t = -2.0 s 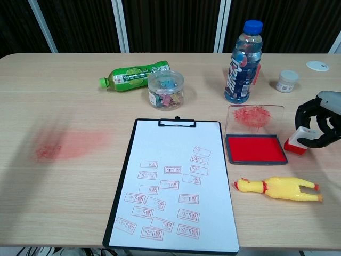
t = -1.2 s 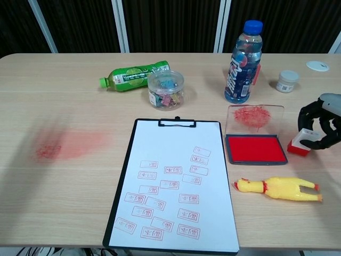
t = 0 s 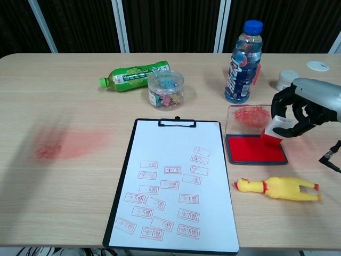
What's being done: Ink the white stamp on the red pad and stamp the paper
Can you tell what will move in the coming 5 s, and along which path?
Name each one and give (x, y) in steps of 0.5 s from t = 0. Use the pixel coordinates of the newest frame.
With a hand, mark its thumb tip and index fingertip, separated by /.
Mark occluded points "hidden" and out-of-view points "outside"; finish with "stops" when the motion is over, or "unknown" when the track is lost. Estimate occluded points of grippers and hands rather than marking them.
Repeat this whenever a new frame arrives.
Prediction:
white stamp with red base: (277, 130) (255, 143) (249, 145) (248, 144) (245, 139) (242, 140) (239, 144) stops
black and silver robot hand: (274, 130)/(274, 118) (251, 143)/(251, 132) (244, 146)/(245, 133) (244, 145)/(245, 133) (241, 140)/(243, 127) (237, 140)/(239, 128) (235, 144)/(237, 132) stops

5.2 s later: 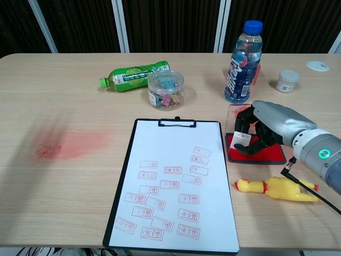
white stamp with red base: (240, 145) (232, 137) (212, 135) (185, 140) (172, 143) (168, 145) (169, 146) (171, 148) stops
black and silver robot hand: (235, 146)/(238, 133) (227, 138)/(229, 125) (207, 136)/(209, 122) (180, 141)/(183, 127) (167, 144)/(172, 130) (163, 145)/(168, 132) (164, 147)/(168, 133) (166, 148)/(170, 135) stops

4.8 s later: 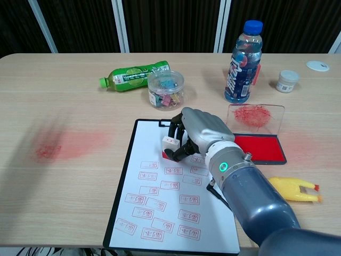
white stamp with red base: (171, 149) (171, 149) (171, 148) (171, 149) (171, 149) (166, 146) (169, 117) (216, 97) (267, 104) (295, 123) (307, 132)
black and silver robot hand: (166, 150)/(171, 137) (166, 150)/(171, 137) (166, 151)/(172, 136) (166, 151)/(172, 137) (166, 152)/(172, 137) (161, 148)/(166, 133) (164, 119)/(169, 102) (210, 98)/(216, 81) (262, 105)/(268, 88) (290, 124)/(296, 109) (303, 131)/(309, 116)

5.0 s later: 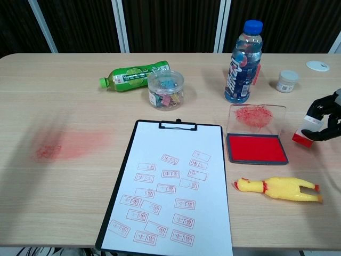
white stamp with red base: (307, 132) (310, 138) (310, 142) (310, 145) (311, 146) stops
black and silver robot hand: (303, 131)/(309, 116) (305, 138)/(311, 123) (305, 142)/(311, 127) (305, 144)/(311, 130) (306, 146)/(311, 132) (306, 148)/(311, 134) (306, 148)/(310, 134) (307, 148)/(308, 134) (308, 148)/(304, 136) (308, 153)/(301, 127) (305, 150)/(300, 98)

